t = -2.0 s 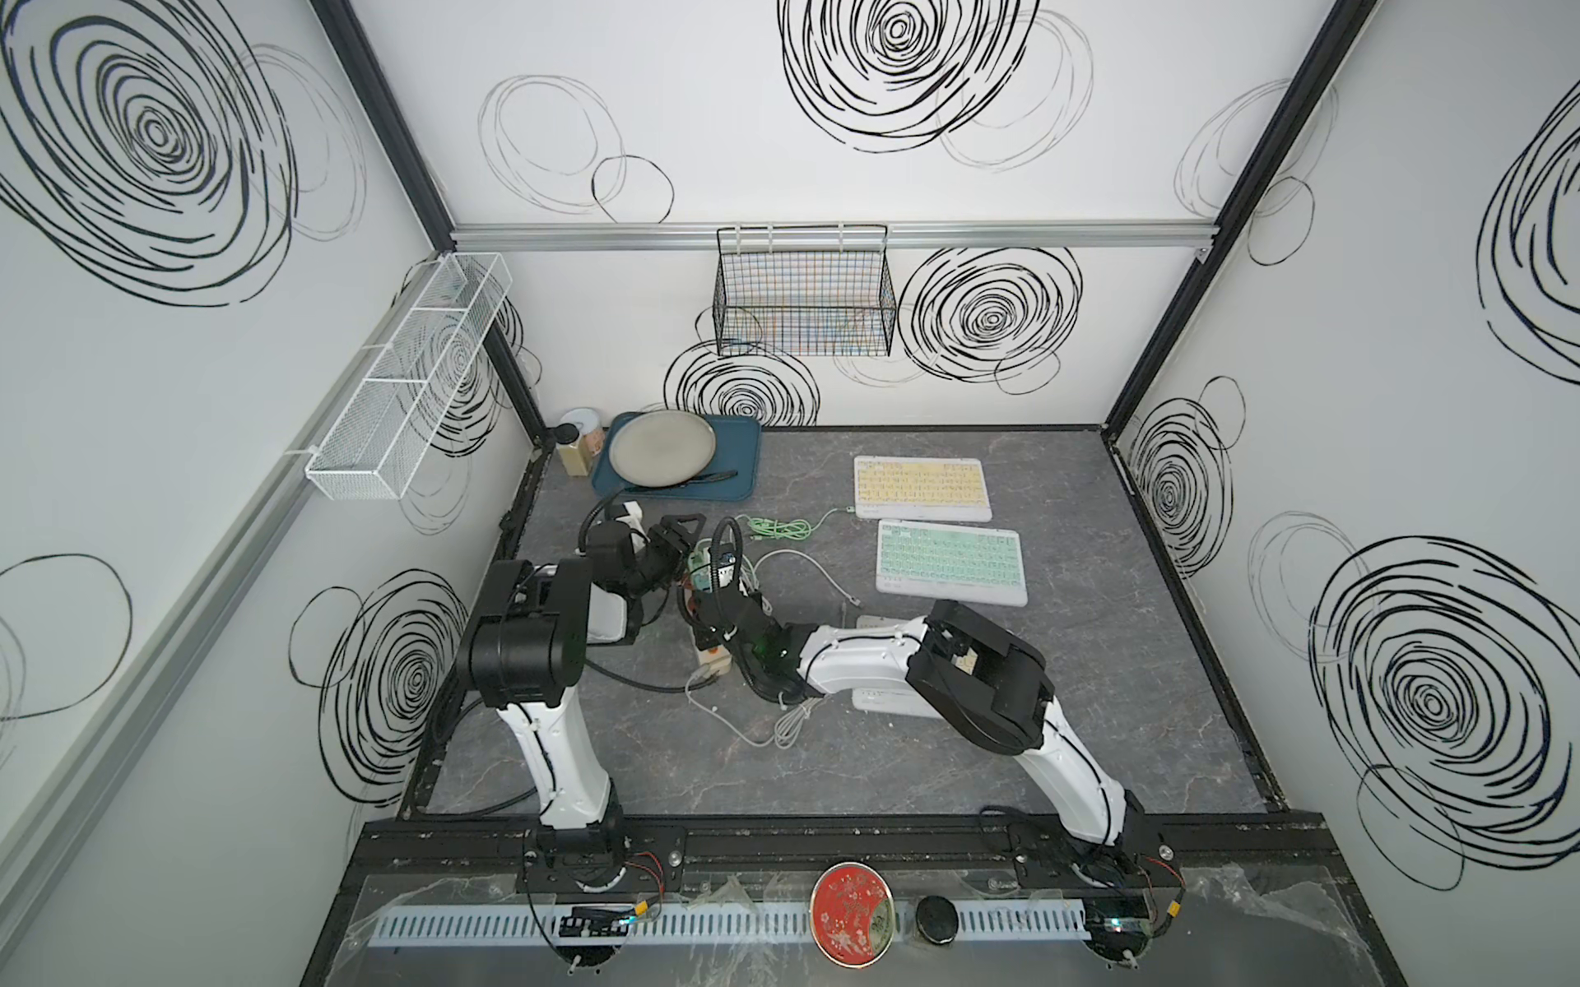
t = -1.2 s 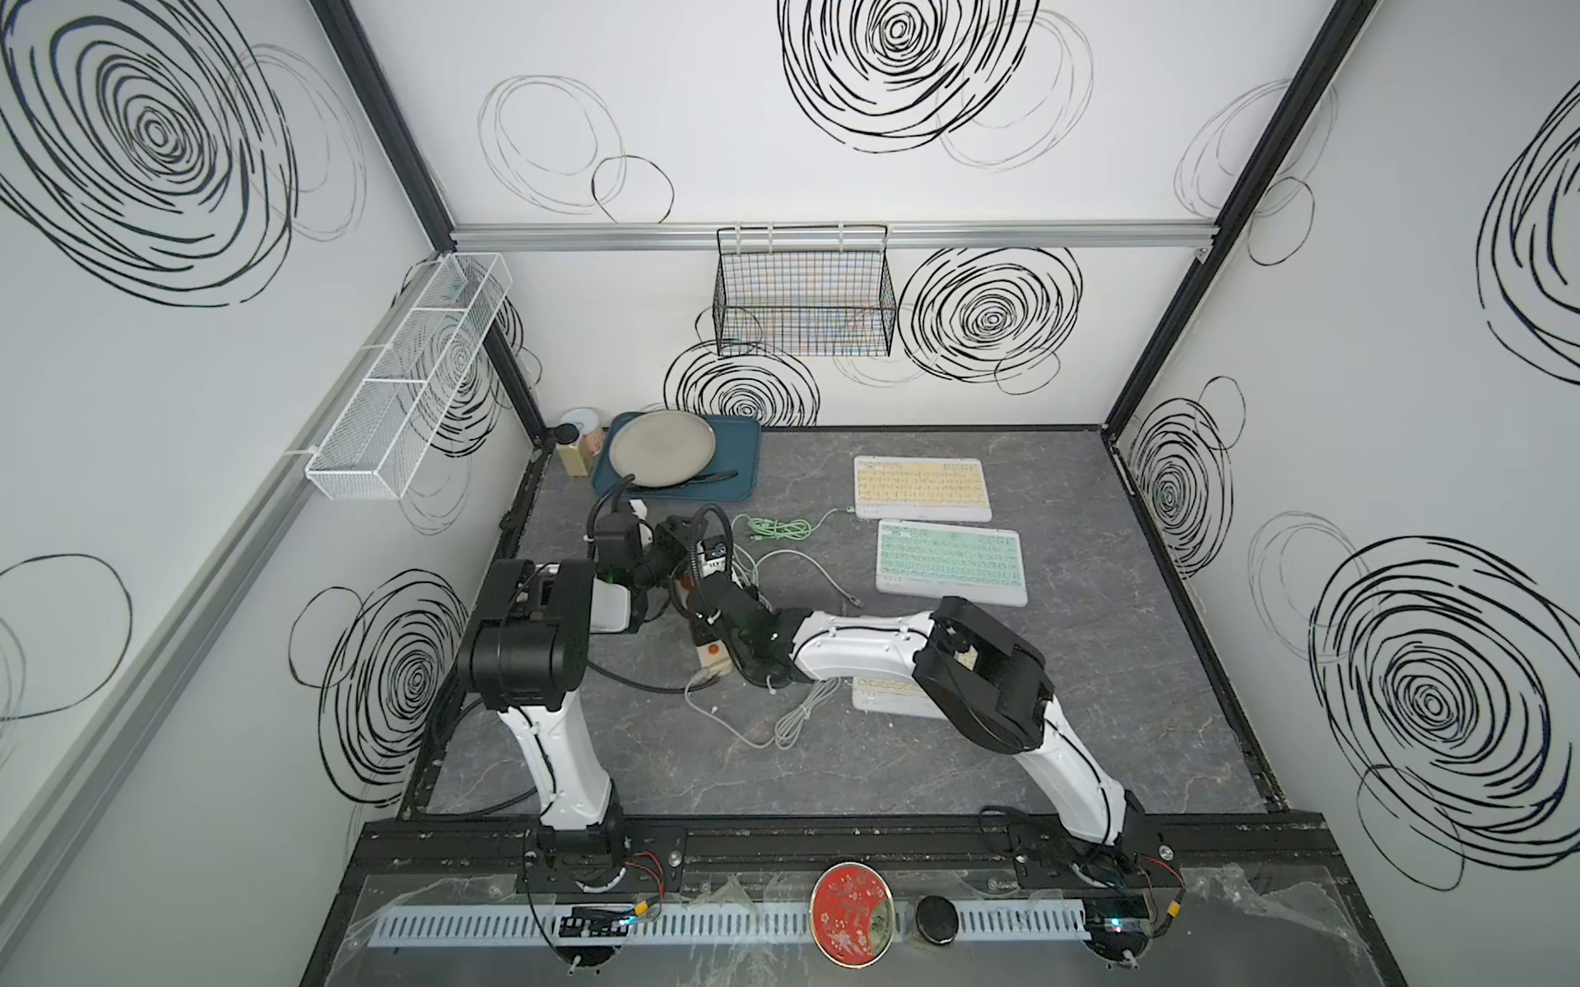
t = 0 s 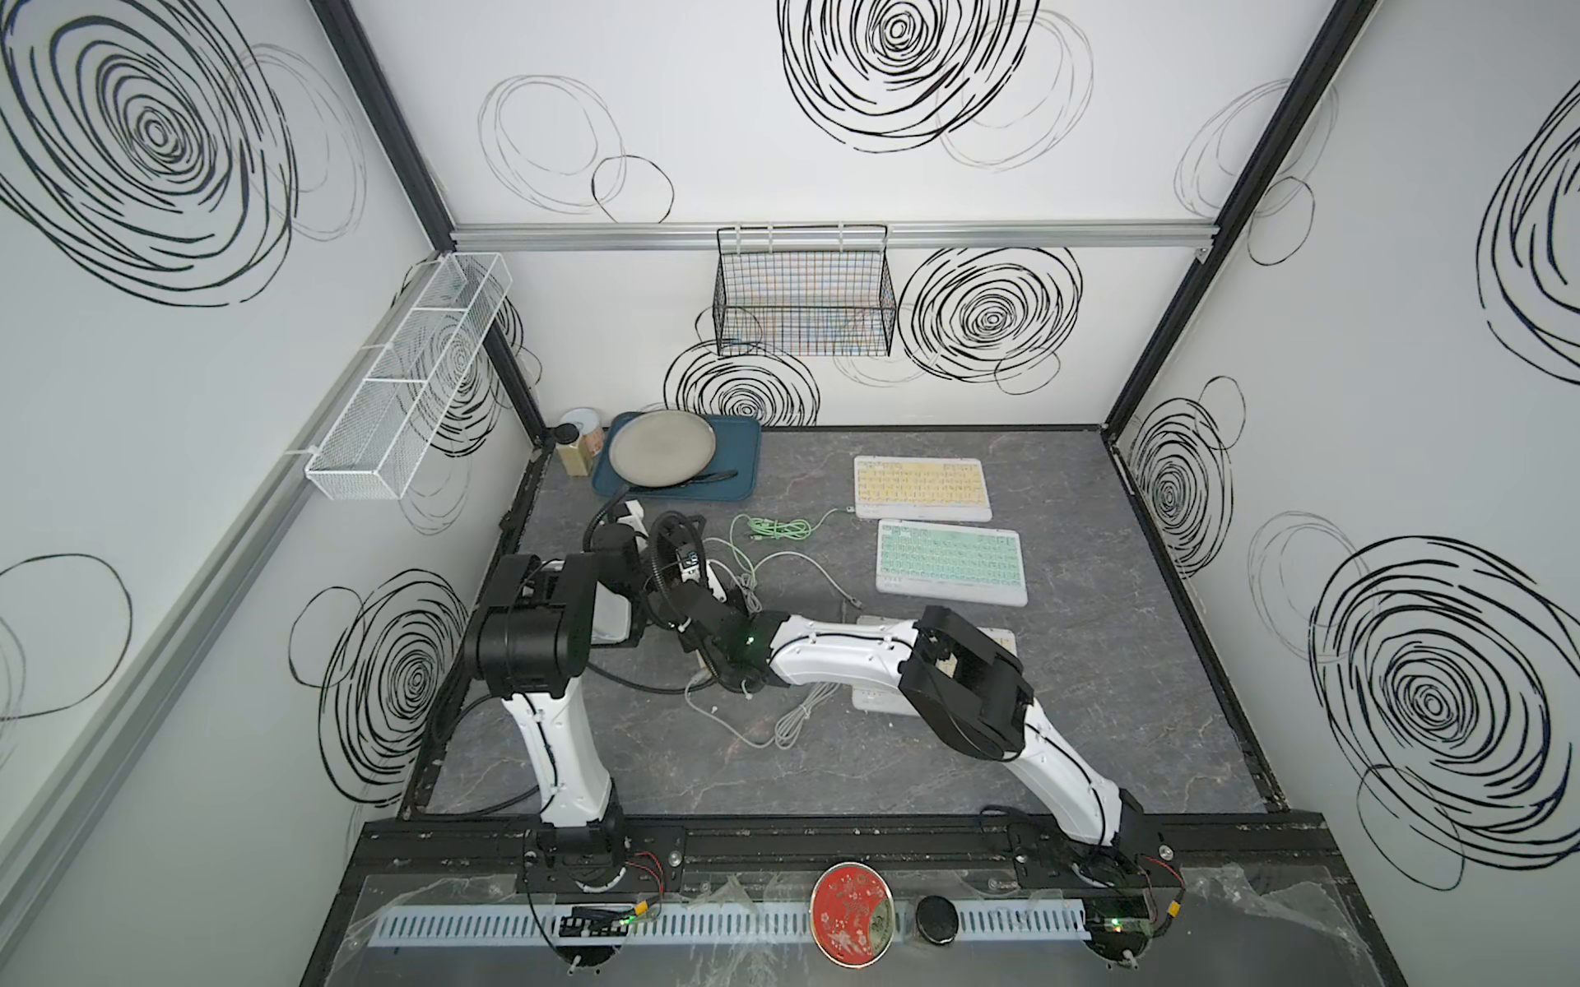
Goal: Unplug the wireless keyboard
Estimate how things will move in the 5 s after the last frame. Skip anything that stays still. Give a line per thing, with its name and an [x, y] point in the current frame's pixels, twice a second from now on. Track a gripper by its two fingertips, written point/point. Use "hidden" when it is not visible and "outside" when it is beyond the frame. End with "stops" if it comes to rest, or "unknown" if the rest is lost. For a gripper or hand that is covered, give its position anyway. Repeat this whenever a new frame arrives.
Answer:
right gripper: [686, 634]/[706, 624] [688, 630]/[708, 621] [691, 626]/[710, 618] [689, 626]/[709, 618] [685, 631]/[705, 621] [692, 624]/[712, 615] [675, 631]/[696, 619] [676, 627]/[696, 615] [667, 637]/[688, 623] [681, 636]/[702, 625] [729, 625]/[749, 615]

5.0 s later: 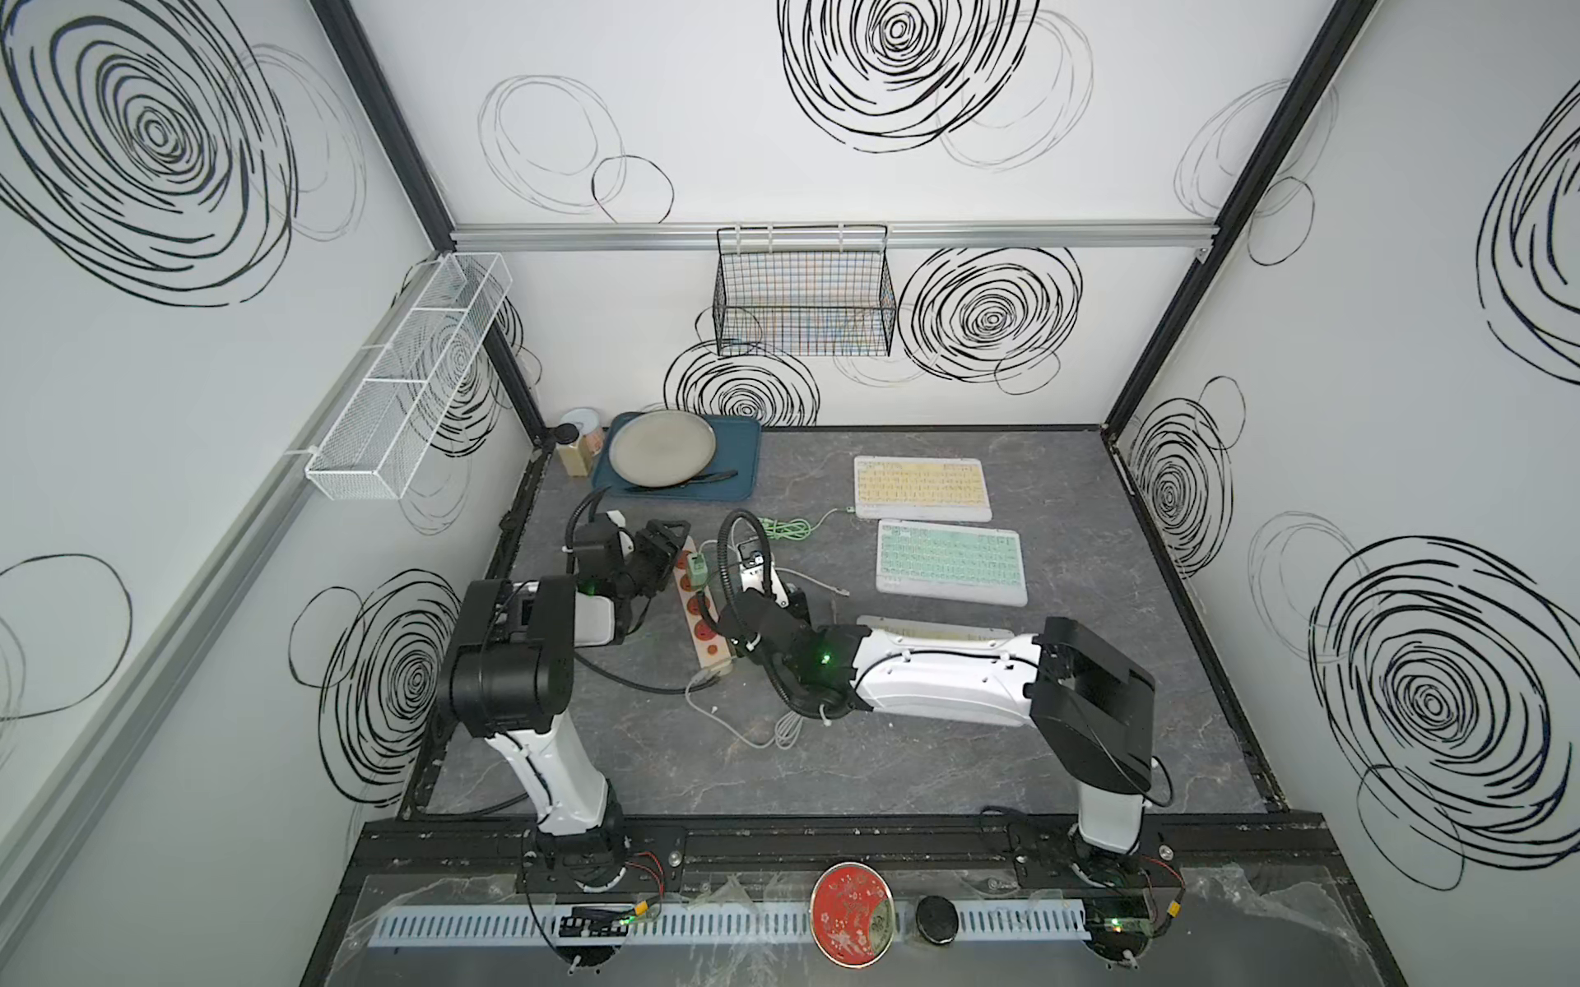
left gripper: [689, 526]/[679, 555] [655, 551]/[667, 580] [637, 563]/[659, 594] [635, 563]/[657, 595] [635, 563]/[657, 595] [635, 563]/[657, 595] [635, 563]/[657, 595] [635, 563]/[657, 595] [635, 563]/[657, 595] [628, 565]/[653, 597] [623, 567]/[651, 601]
right gripper: [726, 627]/[746, 617] [771, 607]/[791, 595] [766, 606]/[785, 595] [732, 610]/[752, 601] [740, 608]/[760, 598] [733, 614]/[753, 603] [707, 623]/[727, 611] [701, 627]/[720, 615] [691, 629]/[714, 615] [713, 627]/[737, 617] [763, 616]/[788, 612]

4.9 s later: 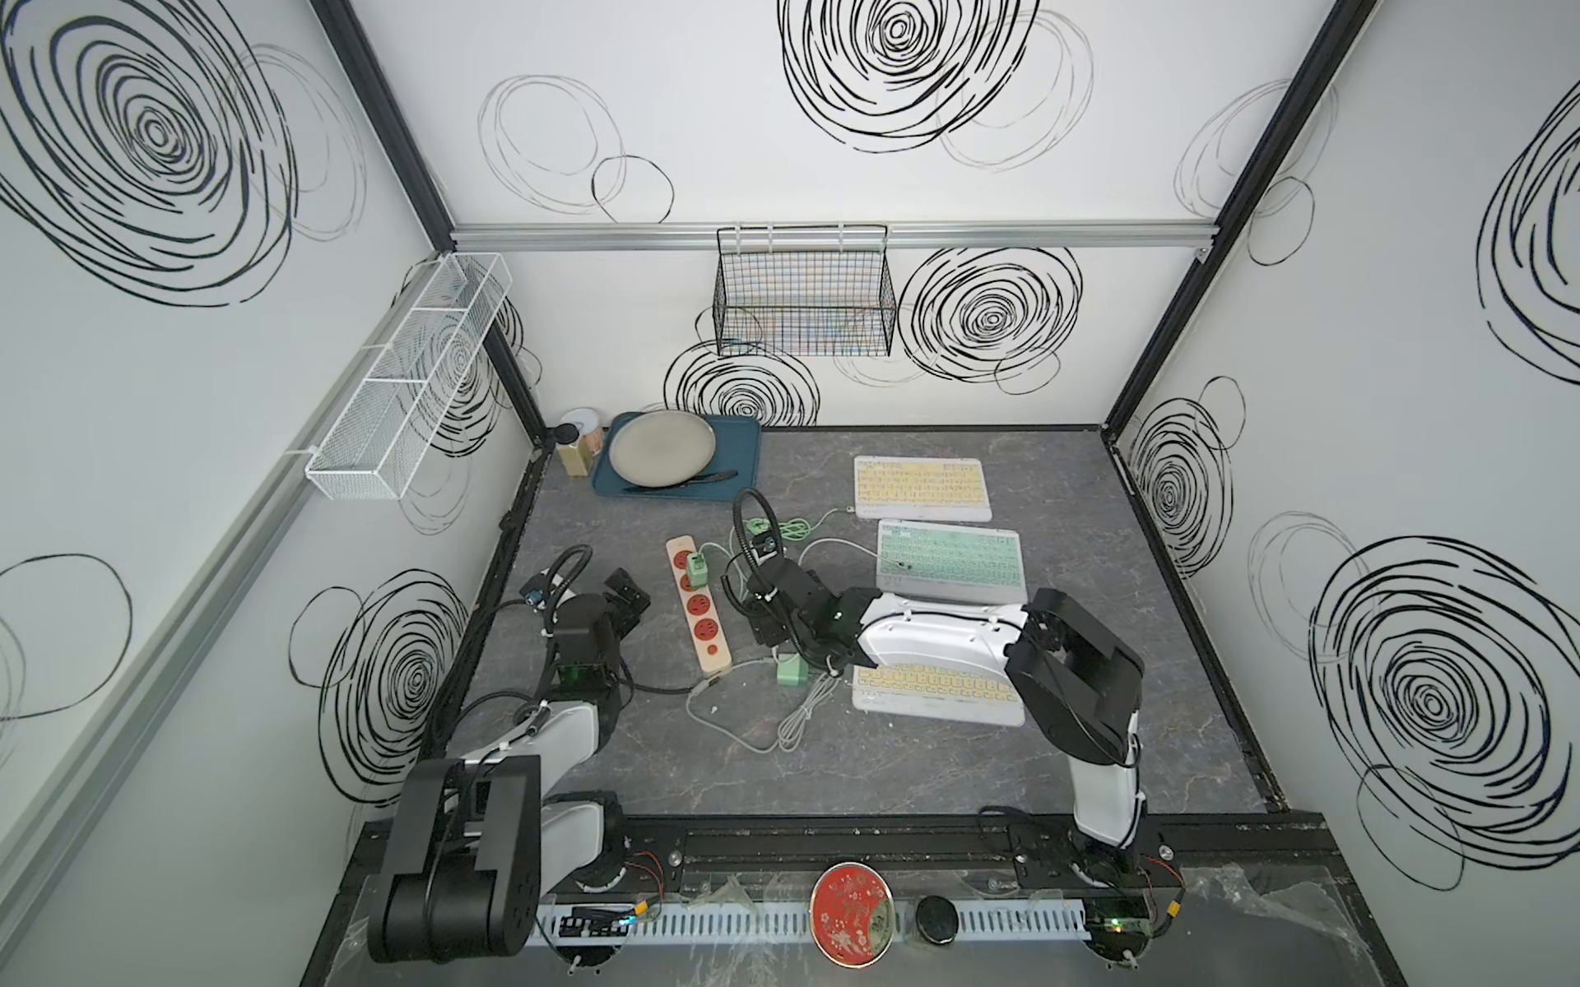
left gripper: [620, 568]/[649, 600] [635, 565]/[659, 605] [763, 511]/[763, 570] [824, 527]/[818, 569] [850, 524]/[834, 556] [845, 511]/[829, 536] [839, 513]/[827, 531] stops
right gripper: [748, 624]/[773, 619] [822, 585]/[847, 585] [906, 580]/[931, 585] [971, 581]/[992, 595] [995, 590]/[1015, 605] [995, 595]/[1015, 609] [995, 595]/[1015, 609] [993, 595]/[1012, 609] [989, 592]/[1009, 607] [979, 588]/[996, 604] [938, 556]/[941, 585]

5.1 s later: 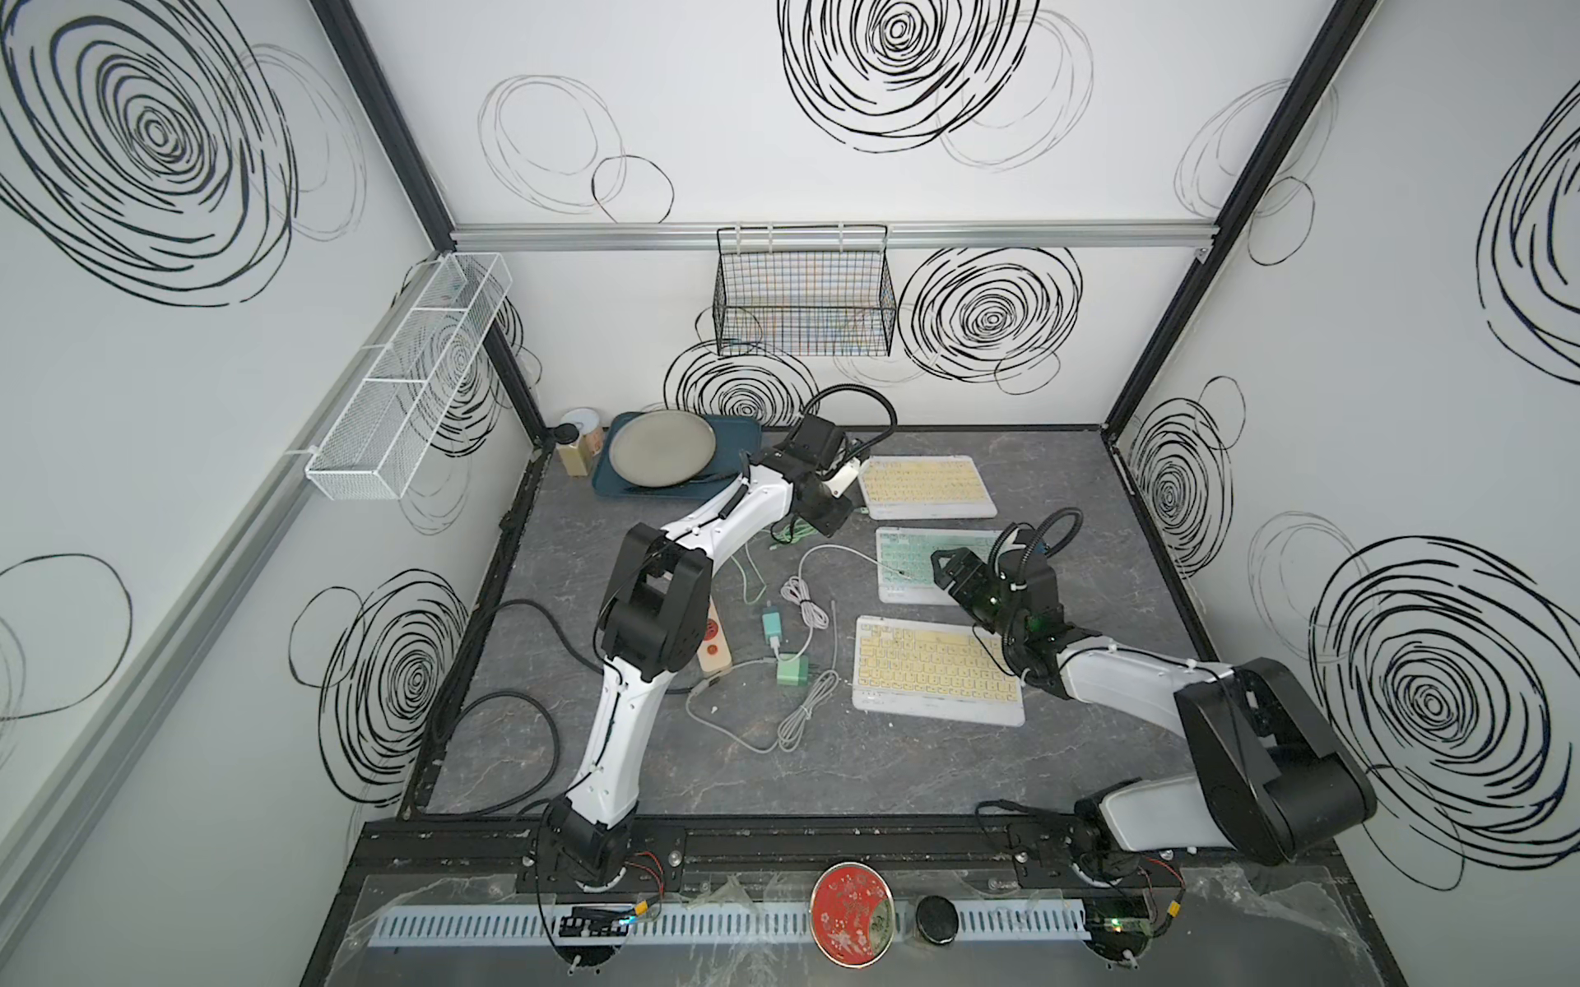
small yellow-key wireless keyboard: [926, 486] [926, 486] [926, 486] [925, 486] [923, 486] [922, 486] [921, 483] [929, 476] [944, 464] [955, 455] [959, 453]
green charging cable: [787, 531] [791, 532] [794, 533] [796, 534] [797, 535] [800, 546] [800, 556] [802, 559] [811, 559] [820, 560] [825, 566]
left gripper: [852, 511]/[839, 526] [854, 512]/[842, 527] [856, 513]/[844, 528] [858, 513]/[845, 528] [859, 513]/[847, 528] [859, 513]/[847, 529] [860, 513]/[848, 531] [867, 519]/[853, 536] [877, 528]/[862, 546] [887, 535]/[871, 554] [891, 538]/[873, 558]
right gripper: [933, 553]/[938, 582] [914, 531]/[921, 560] [895, 510]/[904, 537] [891, 496]/[900, 525] [891, 484]/[899, 516] [904, 489]/[910, 519] [903, 495]/[910, 523] [909, 492]/[915, 522] [922, 485]/[926, 518] [931, 478]/[932, 515] [935, 477]/[935, 514]

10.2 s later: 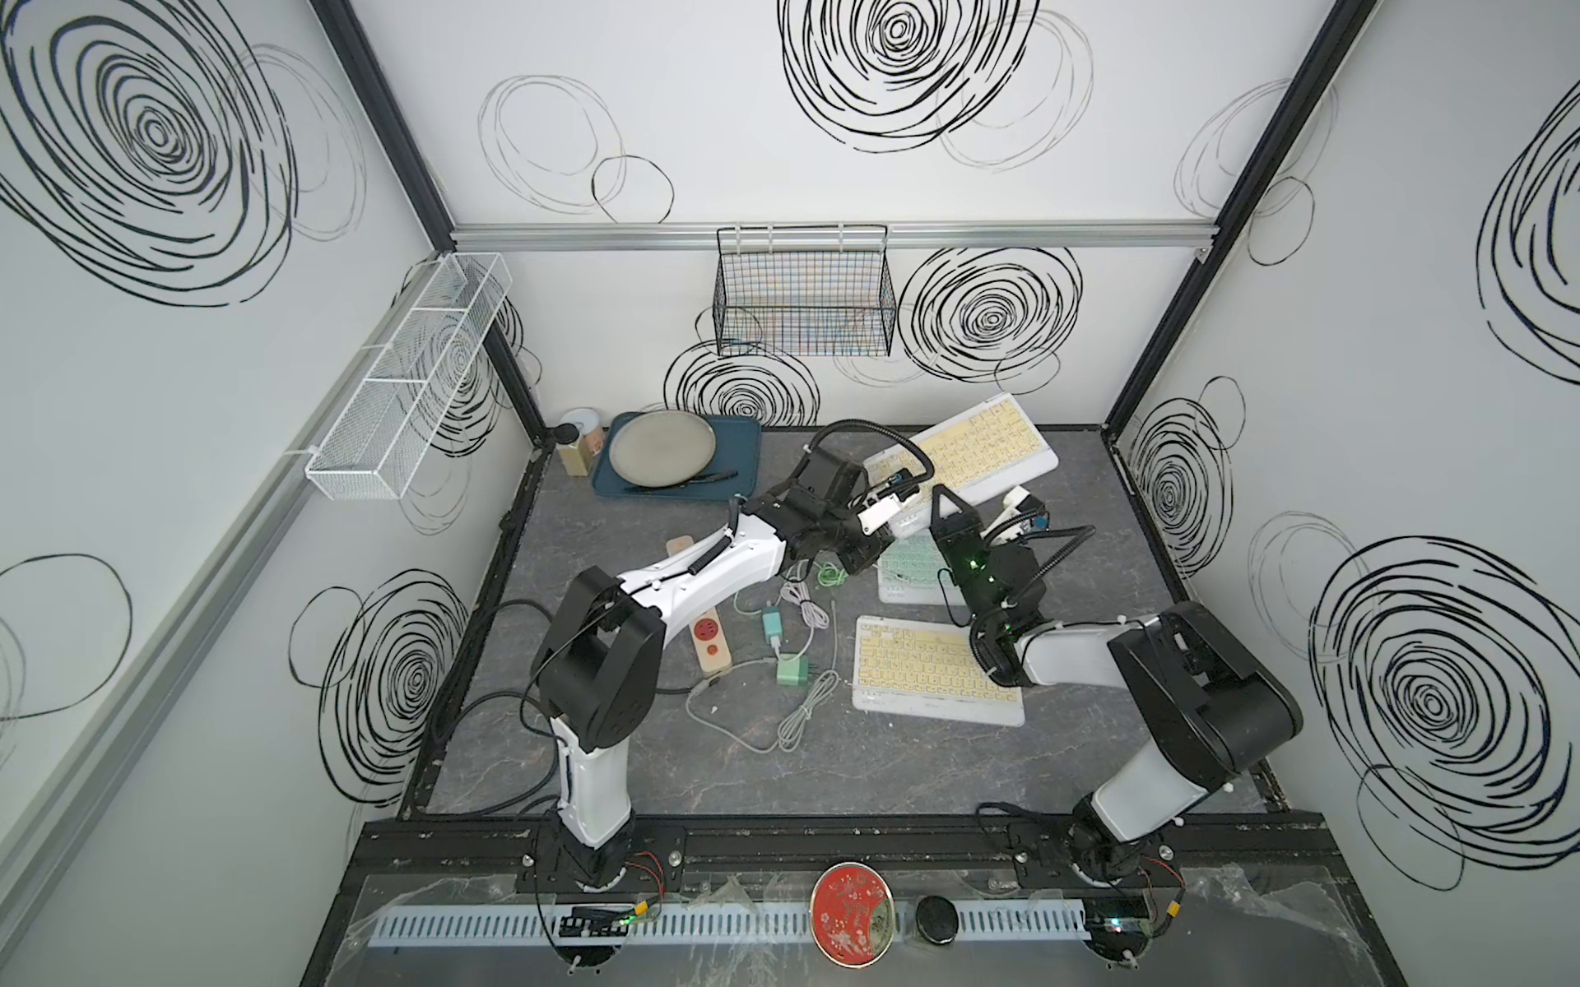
small yellow-key wireless keyboard: [960, 466] [963, 468] [965, 471] [999, 475] [1016, 483] [1008, 490] [986, 488] [963, 485] [950, 484] [938, 493] [929, 484]
left gripper: [891, 538]/[874, 558] [893, 540]/[876, 560] [896, 543]/[879, 562] [882, 543]/[866, 563] [867, 545]/[850, 568] [788, 551]/[777, 589] [689, 550]/[699, 601] [649, 548]/[672, 601] stops
right gripper: [938, 486]/[938, 523] [940, 488]/[940, 525] [943, 491]/[943, 528] [972, 493]/[970, 528] [987, 500]/[985, 533] [980, 504]/[978, 537] [962, 500]/[961, 531] [944, 494]/[944, 524] [933, 492]/[934, 521] [923, 493]/[928, 521] [898, 473]/[905, 500]

